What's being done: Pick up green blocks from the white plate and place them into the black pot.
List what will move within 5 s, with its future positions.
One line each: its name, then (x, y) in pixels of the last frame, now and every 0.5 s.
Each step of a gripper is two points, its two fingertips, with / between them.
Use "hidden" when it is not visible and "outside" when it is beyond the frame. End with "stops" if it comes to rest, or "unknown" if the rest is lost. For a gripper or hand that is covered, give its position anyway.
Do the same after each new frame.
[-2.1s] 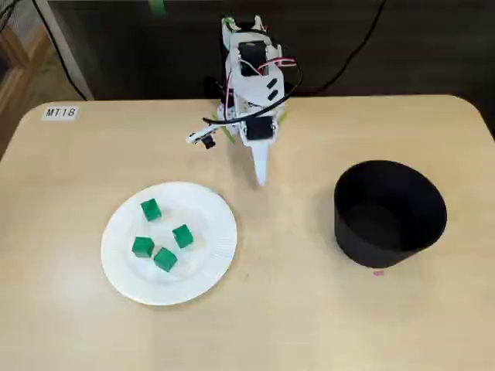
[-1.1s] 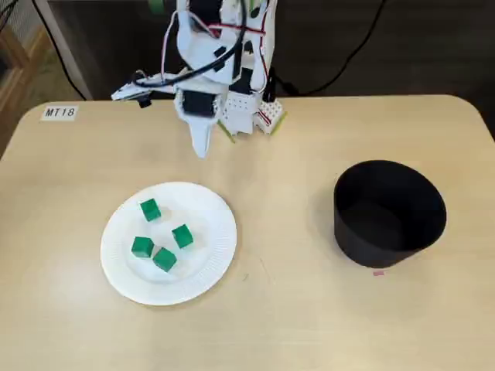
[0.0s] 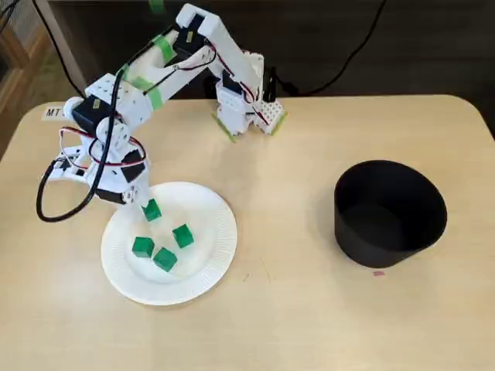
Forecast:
green block: (143, 247) (143, 247) (143, 247) (140, 246) (131, 245) (247, 207) (401, 163) (398, 198) (379, 241) stops
gripper: (146, 203)/(141, 214) (151, 216)/(135, 257) (149, 227)/(131, 266) (147, 238)/(139, 252) (134, 241)/(126, 251) (255, 202)/(256, 210) (401, 167)/(412, 167) (394, 192)/(410, 195) (350, 198)/(357, 201) (201, 171)/(201, 171) (177, 165)/(176, 165)

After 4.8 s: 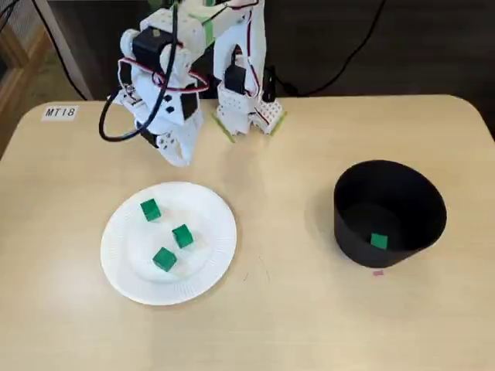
green block: (379, 241) (379, 241) (379, 241) (379, 241) (379, 241) (379, 241) (379, 241) (377, 238) (373, 233) stops
green block: (151, 209) (151, 209) (151, 209) (147, 211) (150, 213) (248, 202) (347, 192) (388, 203) (392, 228) (393, 233) (393, 233)
gripper: (183, 164)/(183, 164) (176, 171)/(152, 189) (169, 189)/(140, 210) (157, 208)/(147, 214) (132, 216)/(121, 221) (341, 187)/(348, 187) (382, 193)/(392, 193) (382, 188)/(425, 187) (307, 192)/(307, 192) (206, 187)/(206, 187) (185, 215)/(185, 215)

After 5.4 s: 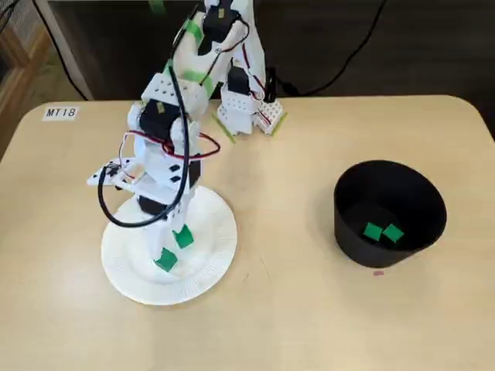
green block: (373, 232) (373, 232) (373, 232) (373, 232) (373, 232) (373, 232) (372, 231) (370, 225) stops
green block: (165, 259) (165, 259) (165, 260) (166, 244) (267, 196) (409, 172) (395, 218) (384, 241) stops
gripper: (175, 233)/(157, 257) (167, 244)/(147, 270) (168, 252)/(153, 270) (157, 258)/(149, 267) (307, 183)/(309, 182) (409, 185)/(417, 182) (396, 188)/(424, 182) (337, 182)/(338, 182) (226, 183)/(226, 183) (209, 196)/(209, 196) (204, 202)/(185, 214)

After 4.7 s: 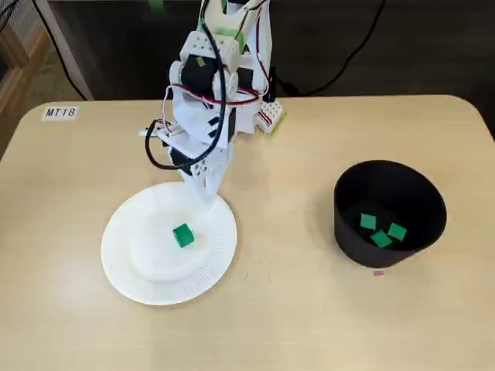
green block: (183, 236) (183, 236) (183, 236) (182, 238) (209, 233) (351, 194) (399, 193) (407, 203) (401, 223) (395, 243) (395, 243)
gripper: (205, 203)/(204, 203) (204, 206)/(183, 221) (192, 228)/(166, 247) (192, 233)/(180, 242) (180, 247)/(170, 254) (352, 196)/(357, 200) (416, 189)/(426, 191) (407, 195)/(438, 203) (363, 185)/(363, 185) (270, 152)/(270, 152) (265, 156)/(265, 156)

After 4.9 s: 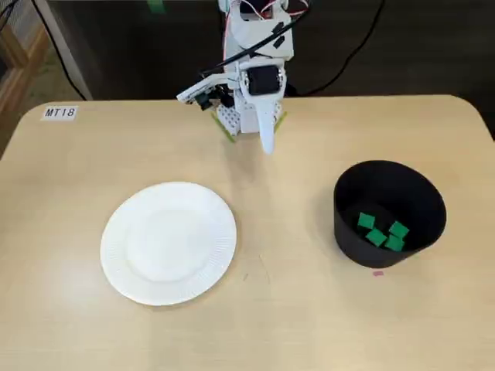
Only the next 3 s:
gripper: (268, 152)/(268, 152) (273, 177)/(273, 177) (246, 171)/(246, 171) (269, 170)/(269, 170) (260, 191)/(260, 191) stops

